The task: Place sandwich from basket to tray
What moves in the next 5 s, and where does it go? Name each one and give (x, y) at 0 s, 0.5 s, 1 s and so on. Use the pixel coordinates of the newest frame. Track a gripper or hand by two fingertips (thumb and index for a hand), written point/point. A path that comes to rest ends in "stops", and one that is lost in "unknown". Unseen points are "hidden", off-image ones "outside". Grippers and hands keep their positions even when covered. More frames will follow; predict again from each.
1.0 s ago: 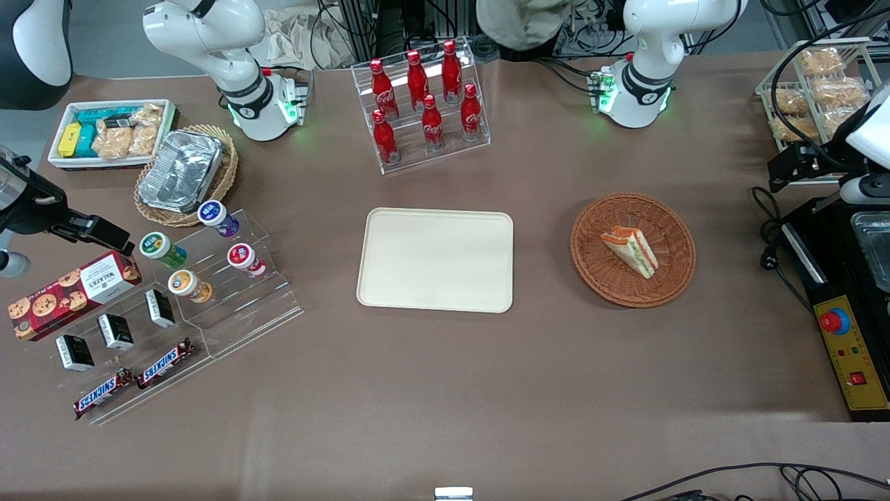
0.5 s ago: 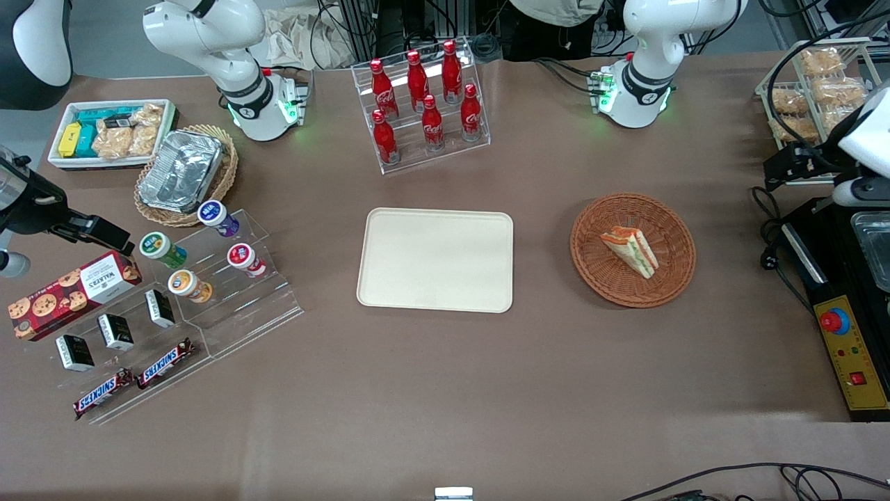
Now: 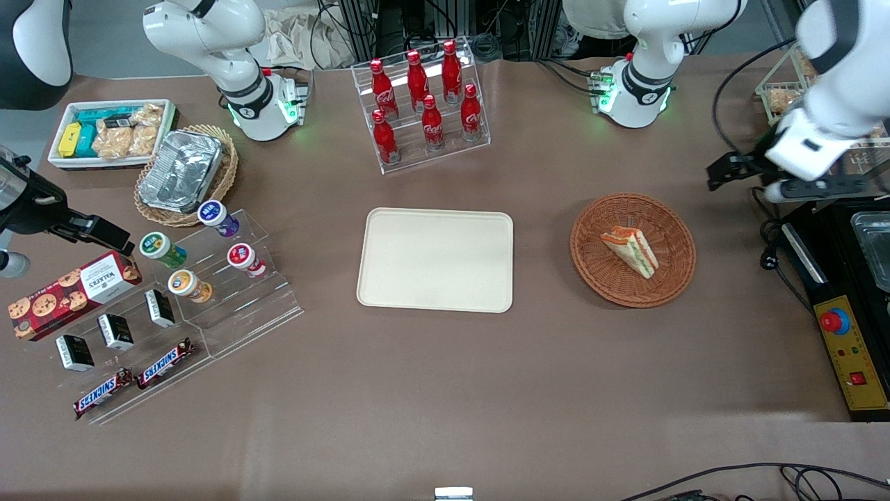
wrapped triangular sandwich: (631, 250) (631, 250) (631, 250) (631, 250) (631, 250) (632, 250) (639, 245) (679, 224) (698, 217) (687, 220) (631, 230)
bystander's hand: outside outside outside outside outside (542, 7)/(538, 14) (505, 6)/(501, 13) outside (413, 5)/(417, 10) (378, 13)/(376, 21) (381, 13)/(382, 23)
gripper: (711, 187)/(758, 182) (658, 215)/(694, 200) (639, 242)/(667, 222) (628, 243)/(655, 222) (620, 251)/(645, 229) (620, 251)/(639, 233) (634, 240)/(639, 236) (678, 214)/(683, 210) (697, 206)/(703, 202) (687, 204)/(694, 201) (621, 204)/(629, 203)

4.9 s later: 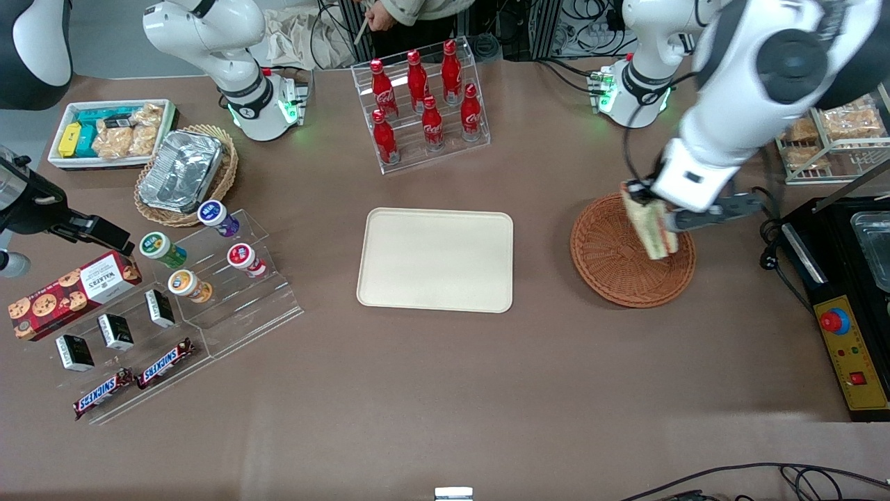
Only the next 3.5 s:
wrapped triangular sandwich: (651, 224) (560, 251) (526, 262) (492, 273) stops
bystander's hand: (374, 15)/(374, 26) (406, 3)/(409, 10) outside outside outside outside (468, 2)/(473, 7) (474, 1)/(481, 4)
gripper: (642, 203)/(650, 201) (554, 225)/(561, 225) (507, 239)/(513, 239) (490, 253)/(496, 254) (486, 255)/(498, 257) (508, 254)/(548, 256) (618, 261)/(669, 258) (692, 246)/(748, 241)

